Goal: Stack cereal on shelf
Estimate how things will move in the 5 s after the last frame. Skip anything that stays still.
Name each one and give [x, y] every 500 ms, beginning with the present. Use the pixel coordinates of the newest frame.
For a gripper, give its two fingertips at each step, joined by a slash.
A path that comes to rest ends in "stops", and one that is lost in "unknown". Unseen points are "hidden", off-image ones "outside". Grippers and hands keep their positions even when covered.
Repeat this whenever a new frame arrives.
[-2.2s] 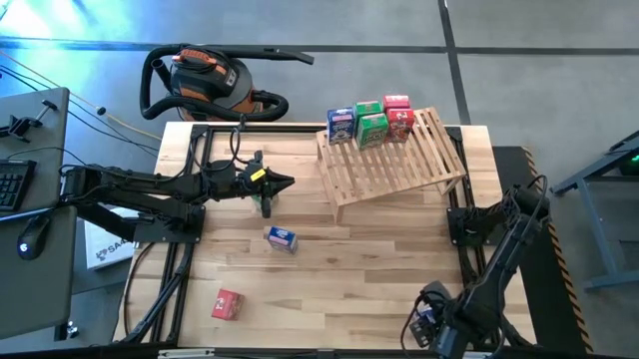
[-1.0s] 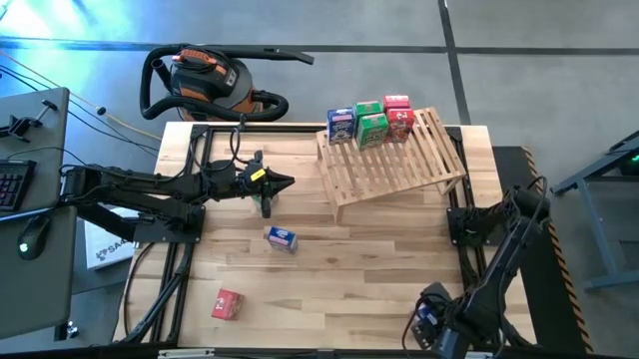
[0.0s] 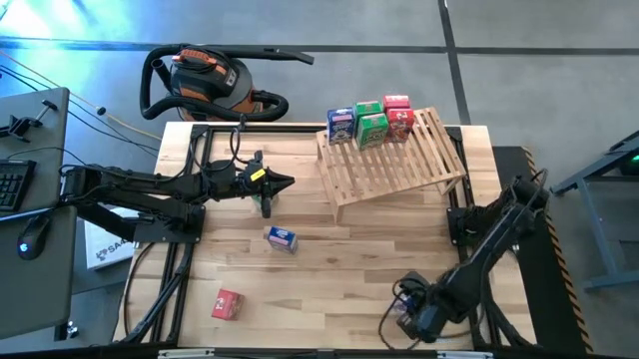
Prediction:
blue cereal box: [406, 304] [347, 262] [336, 197] [352, 182] [356, 180] [353, 176] [357, 172] [361, 168] [366, 165] [371, 164] [372, 162]
robot's right gripper: [414, 314]/[420, 308] [365, 264]/[366, 255] [356, 201]/[354, 191] [369, 183]/[369, 174] [373, 183]/[372, 174] [366, 175]/[366, 166] [372, 169]/[372, 159] [381, 170]/[381, 161] [379, 170]/[380, 158] [369, 170]/[370, 158] [367, 165]/[368, 153]

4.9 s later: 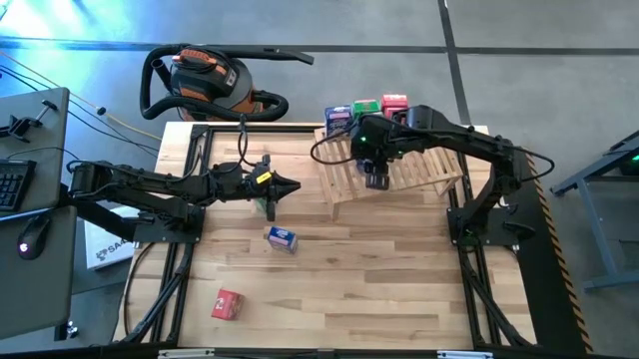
blue cereal box: [371, 163] [372, 160] [372, 159] [372, 159] [369, 157] [357, 156] [344, 157] [341, 157] [341, 155] [341, 150] [340, 145]
robot's left gripper: [301, 185]/[301, 186] [301, 184]/[301, 186] [301, 184]/[301, 186] [301, 185]/[301, 186] [316, 187]/[316, 188] [322, 180]/[323, 181] [324, 176]/[324, 178] [333, 177]/[333, 179] [336, 169]/[336, 170] [334, 161]/[335, 163] [333, 159]/[333, 161]
robot's right gripper: [366, 166]/[368, 154] [368, 163]/[371, 146] [368, 158]/[371, 138] [394, 169]/[394, 167] [384, 166]/[384, 166] [368, 160]/[369, 160] [356, 159]/[356, 159] [355, 159]/[356, 159] [349, 170]/[349, 170] [342, 168]/[342, 168] [342, 163]/[342, 163]

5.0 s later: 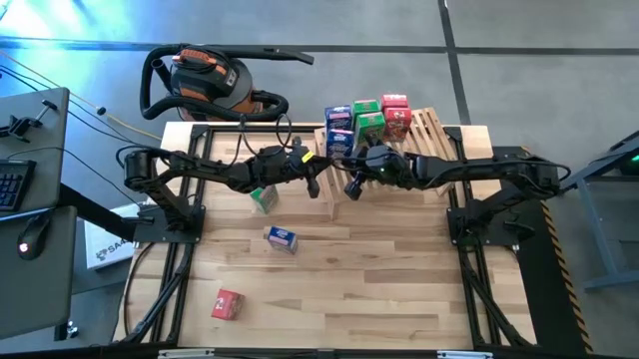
robot's left gripper: [333, 159]/[333, 161] [333, 156]/[333, 158] [331, 153]/[332, 154] [331, 151]/[331, 153] [332, 155]/[333, 156] [326, 155]/[326, 156] [326, 157]/[326, 158] [327, 150]/[327, 150] [325, 142]/[325, 142] [324, 136]/[324, 137] [327, 134]/[327, 135]
robot's right gripper: [342, 163]/[342, 163] [344, 155]/[345, 155] [344, 155]/[344, 155] [345, 153]/[345, 153] [346, 151]/[346, 151] [346, 147]/[347, 147] [345, 156]/[345, 156] [359, 167]/[359, 167] stops

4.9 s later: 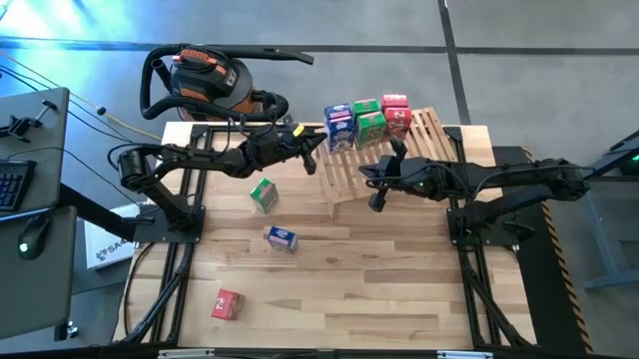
blue cereal box: [283, 239] [283, 239] [283, 239] [283, 239] [283, 239] [283, 239] [284, 239] [293, 220] [311, 183] [332, 161] [333, 160]
robot's left gripper: [327, 135]/[327, 135] [325, 139]/[325, 139] [311, 173]/[311, 174] [292, 212]/[292, 216] [277, 228]/[276, 245] [280, 226]/[278, 244] [280, 230]/[277, 247] [281, 223]/[280, 231] [300, 169]/[302, 177] [323, 153]/[325, 161] [327, 149]/[330, 161]
robot's right gripper: [359, 169]/[359, 169] [360, 176]/[360, 176] [348, 205]/[348, 205] [360, 221]/[360, 221] [366, 224]/[366, 224] stops

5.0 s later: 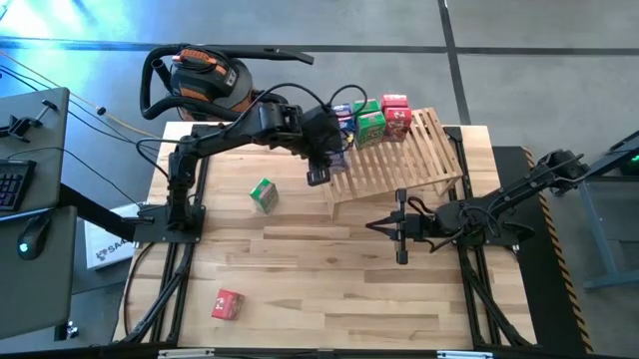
blue cereal box: [333, 160] [332, 160] [338, 154] [343, 151] stops
robot's left gripper: [327, 149]/[330, 161] [332, 145]/[335, 160] [341, 141]/[343, 150] [345, 139]/[347, 152] [350, 137]/[353, 151] [345, 133]/[348, 148] [344, 136]/[346, 151] [342, 160]/[342, 164] [307, 170]/[308, 173] [282, 171]/[283, 174] [273, 173]/[274, 176]

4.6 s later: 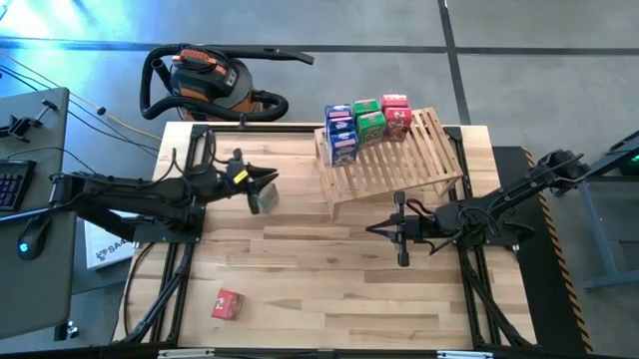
robot's left gripper: [278, 171]/[279, 173] [273, 175]/[274, 177] [264, 162]/[266, 164] stops
robot's right gripper: [366, 229]/[366, 229] [366, 230]/[366, 230] [366, 219]/[366, 219] [366, 215]/[366, 215] [370, 201]/[370, 201] [367, 198]/[367, 198] [325, 213]/[325, 213] [280, 223]/[280, 223] [267, 232]/[267, 232] [259, 235]/[259, 235] [258, 241]/[258, 241]

